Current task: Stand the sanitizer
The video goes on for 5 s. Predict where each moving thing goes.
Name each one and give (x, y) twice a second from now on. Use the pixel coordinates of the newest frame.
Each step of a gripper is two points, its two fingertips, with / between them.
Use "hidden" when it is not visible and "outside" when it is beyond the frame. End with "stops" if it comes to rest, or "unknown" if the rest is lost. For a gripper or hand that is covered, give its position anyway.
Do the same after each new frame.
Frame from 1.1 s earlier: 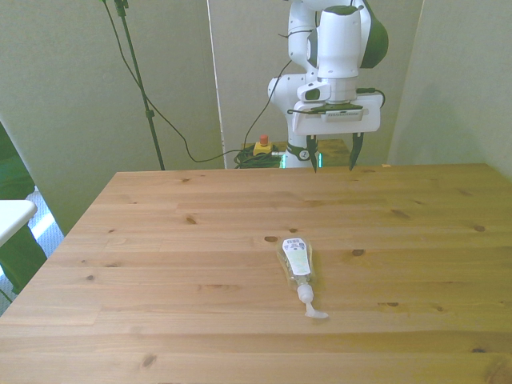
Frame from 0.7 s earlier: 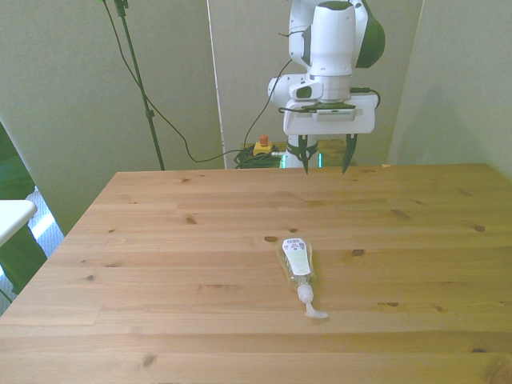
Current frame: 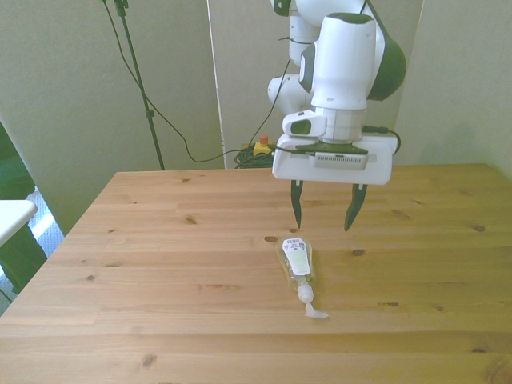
clear sanitizer pump bottle: (299, 270) (299, 270) (299, 270) (299, 271) (299, 271) (302, 272) (311, 273) (317, 265) (316, 253) (306, 244) (288, 240)
robot gripper: (299, 228)/(346, 231) (278, 274)/(327, 282) (276, 302)/(326, 312) (283, 308)/(323, 315) (289, 312)/(318, 317) (294, 311)/(306, 313) (294, 300)/(305, 303) (291, 266)/(302, 271) (293, 234)/(304, 240) (290, 212)/(299, 220) (277, 202)/(283, 212)

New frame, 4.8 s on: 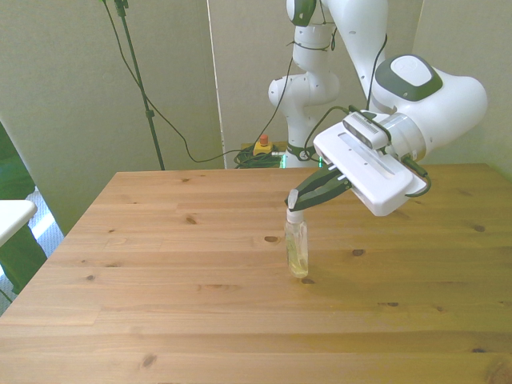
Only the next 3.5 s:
clear sanitizer pump bottle: (296, 239) (277, 242) (275, 256) stops
robot gripper: (285, 202)/(291, 211) (266, 203)/(270, 214) (264, 219)/(269, 229) (264, 222)/(270, 233) (261, 220)/(273, 243) (258, 217)/(278, 253) (270, 207)/(299, 234) (278, 202)/(312, 223)

